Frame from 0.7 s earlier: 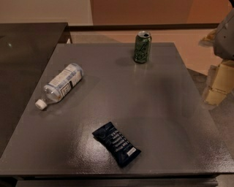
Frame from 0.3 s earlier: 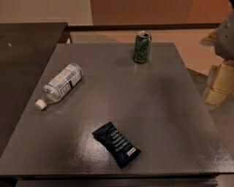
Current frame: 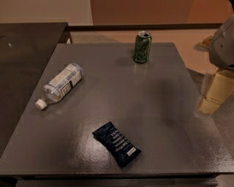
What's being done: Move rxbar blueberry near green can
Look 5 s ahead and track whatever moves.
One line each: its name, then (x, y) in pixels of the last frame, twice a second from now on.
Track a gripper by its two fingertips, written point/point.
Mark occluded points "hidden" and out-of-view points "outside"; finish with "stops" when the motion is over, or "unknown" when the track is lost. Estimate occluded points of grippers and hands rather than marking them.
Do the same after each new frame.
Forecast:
dark blue snack bar: (117, 144) (117, 144) (117, 144) (117, 144) (117, 144) (117, 144) (117, 144) (115, 138) (118, 132) (122, 126) (127, 115)
robot gripper: (195, 47)/(198, 114) (170, 65)/(171, 135) (151, 81)/(149, 151) (136, 94)/(133, 164) (126, 104)/(122, 174) (123, 109)/(119, 179) (121, 116)/(117, 173) (120, 123)/(117, 154) (122, 121)/(120, 142) (127, 119)/(126, 132) (131, 111)/(132, 116)

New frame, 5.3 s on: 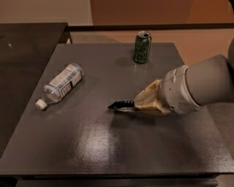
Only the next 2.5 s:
dark blue snack bar: (130, 106) (136, 84) (141, 73) (146, 68) (146, 65) (146, 77)
robot gripper: (135, 100)/(135, 105) (142, 78)/(142, 82) (146, 68)/(147, 71) (150, 63)/(150, 66) (149, 61)/(150, 64) (151, 56)/(146, 69)

